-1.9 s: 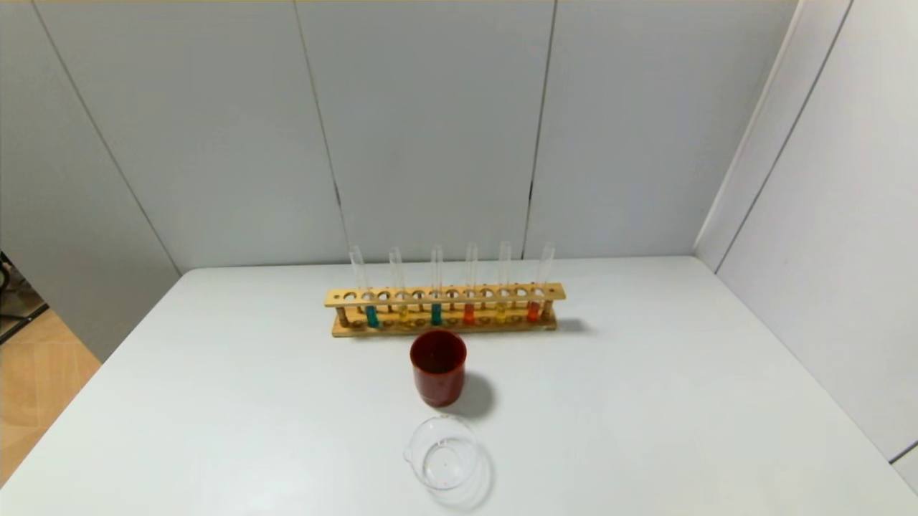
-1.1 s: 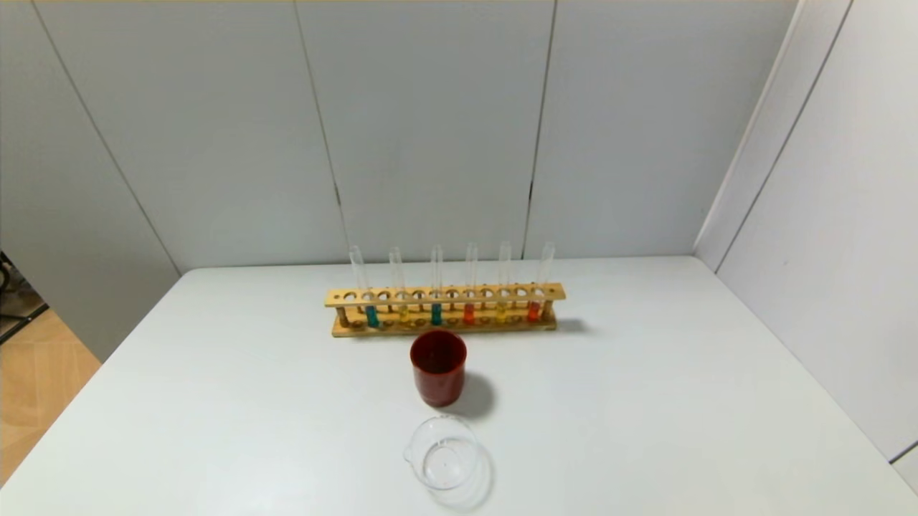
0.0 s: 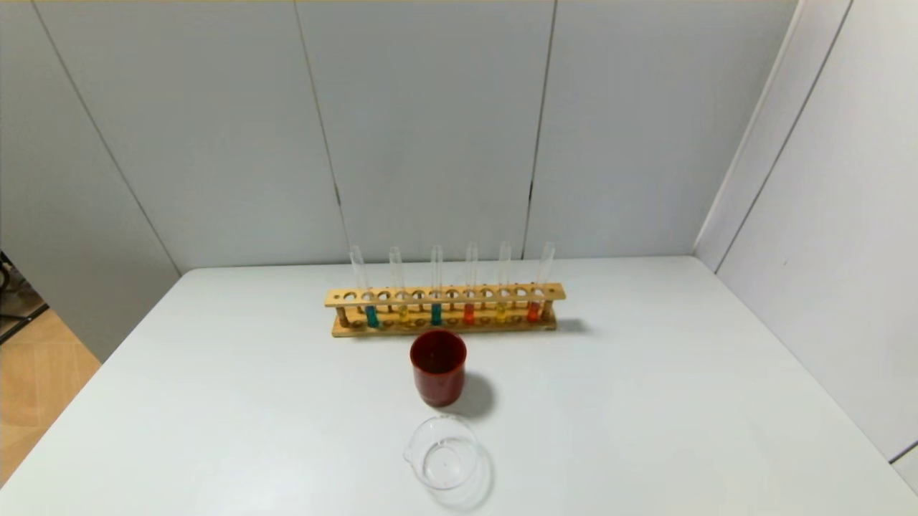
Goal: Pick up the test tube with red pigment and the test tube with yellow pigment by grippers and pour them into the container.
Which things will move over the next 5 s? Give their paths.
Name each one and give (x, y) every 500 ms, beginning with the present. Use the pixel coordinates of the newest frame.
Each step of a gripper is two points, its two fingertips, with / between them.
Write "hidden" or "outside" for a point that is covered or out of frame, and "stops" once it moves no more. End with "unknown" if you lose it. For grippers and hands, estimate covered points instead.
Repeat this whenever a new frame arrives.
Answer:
robot's right gripper: outside outside outside (767, 162)/(837, 167) (654, 211)/(713, 209) (615, 250)/(669, 246) (589, 265)/(640, 259) (590, 287)/(644, 278) (575, 282)/(627, 271) (556, 277)/(606, 265) (544, 277)/(592, 266)

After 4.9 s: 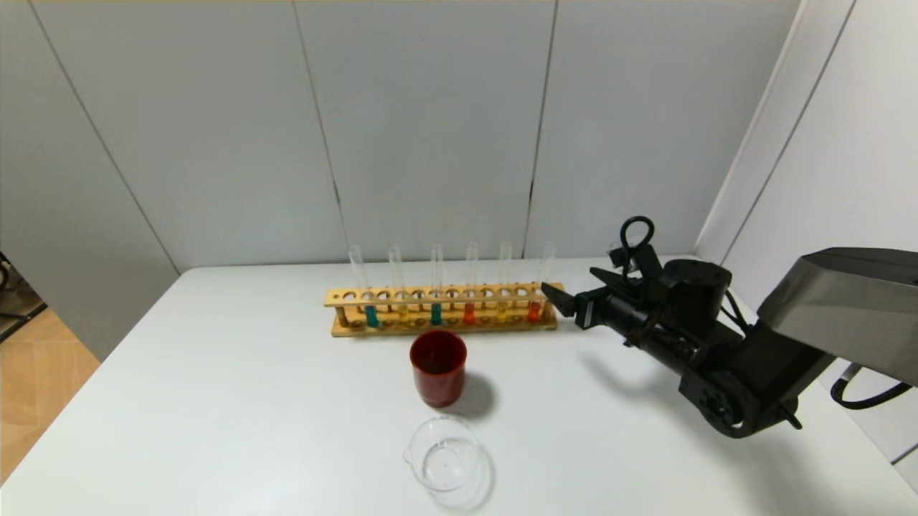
test tube with red liquid: (541, 282) (541, 282) (541, 282) (541, 282) (542, 281) (543, 279) (545, 266) (551, 235) (573, 218) (616, 220) (646, 249)
robot's right gripper: (548, 279)/(596, 268) (533, 268)/(580, 257) (524, 268)/(569, 257) (524, 267)/(567, 258) (539, 263)/(553, 260) (541, 260)/(548, 258) (544, 249)/(550, 248) (549, 216)/(556, 215) (564, 181)/(571, 180) (606, 175)/(615, 173) (646, 222)/(656, 218)

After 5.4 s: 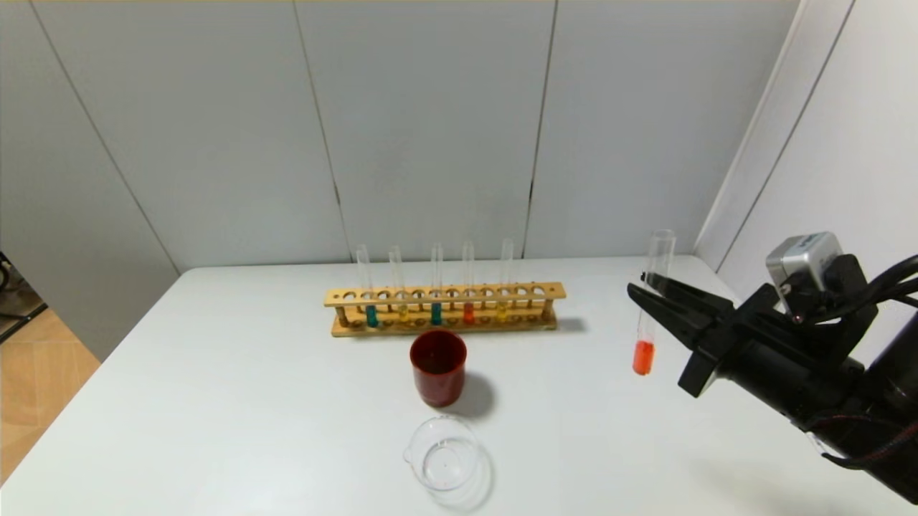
test tube with red liquid: (653, 302) (621, 330) (590, 357) (563, 382) (545, 379) (534, 380) (524, 389) (520, 400) (523, 412) (526, 423) (519, 413)
robot's right gripper: (644, 281)/(653, 275) (617, 308)/(626, 301) (577, 340)/(585, 331) (548, 369)/(555, 359) (524, 366)/(530, 356) (511, 369)/(516, 359) (504, 380)/(509, 369) (491, 391)/(496, 380) (487, 400)/(491, 389) (507, 421)/(510, 410) (507, 413)/(509, 402)

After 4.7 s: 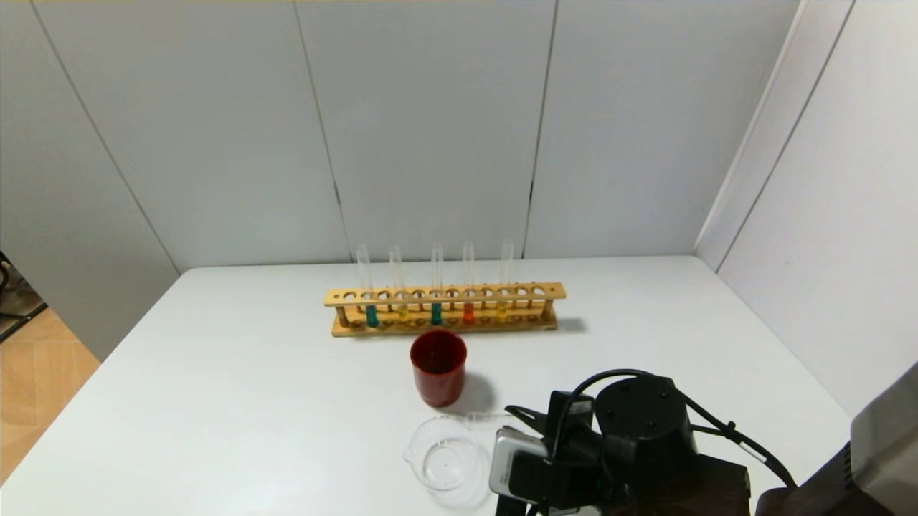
test tube with red liquid: (526, 423) (517, 411) (513, 410) (512, 408) (506, 410) (511, 427) (512, 429) (513, 427) (512, 424) (512, 419) (512, 413)
robot's right gripper: (510, 420)/(513, 409) (503, 409)/(505, 398) (501, 406)/(502, 395) (508, 395)/(508, 385) (493, 409)/(492, 398) (500, 426)/(498, 415) (501, 429)/(499, 418) (507, 435)/(504, 424) (500, 425)/(498, 415) (501, 424)/(498, 414) (501, 416)/(498, 406)

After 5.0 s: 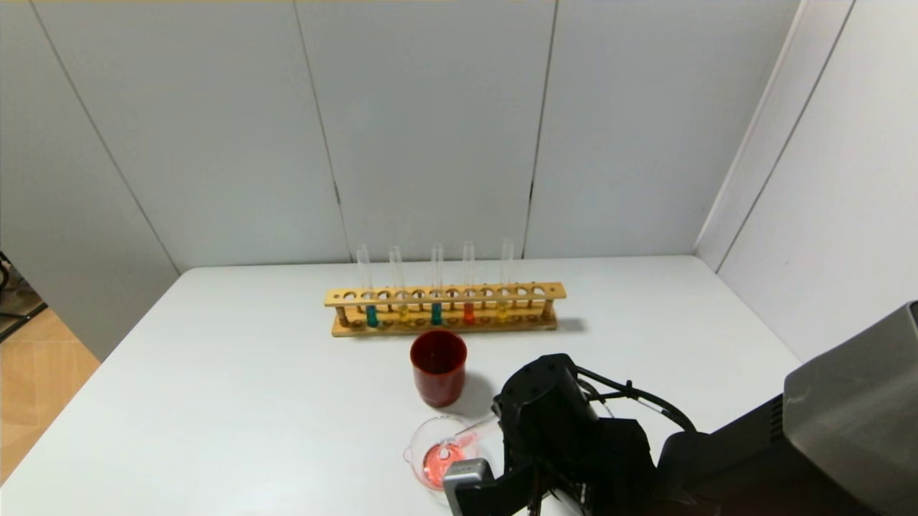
test tube with red liquid: (512, 413) (510, 403) (509, 396) (507, 392) (506, 388) (505, 384) stops
robot's right gripper: (501, 416)/(498, 406) (496, 407)/(492, 398) (494, 403)/(490, 394) (495, 398)/(490, 389) (493, 396)/(488, 388) (493, 392)/(487, 384) (491, 390)/(486, 382) stops

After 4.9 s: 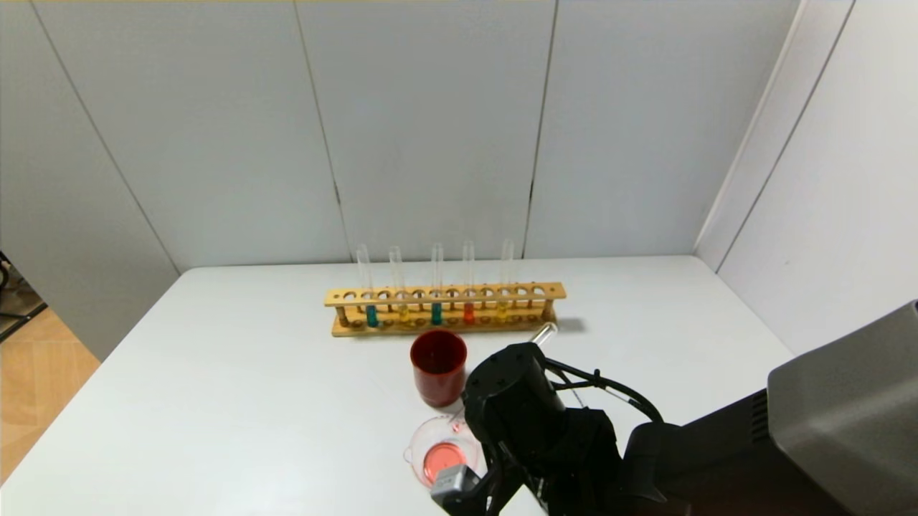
test tube with red liquid: (503, 377) (499, 375) (484, 372) (459, 351) (453, 322) (458, 300) (449, 287) (437, 287) (432, 299) (435, 318) (438, 333)
robot's right gripper: (488, 387)/(482, 380) (489, 380)/(484, 372) (466, 371)/(466, 360) (451, 362)/(455, 351) (441, 309)/(451, 302) (456, 279)/(467, 276) (439, 257)/(449, 255) (429, 264)/(439, 262) (424, 268)/(433, 267) (425, 284)/(434, 282) (429, 298)/(438, 296)

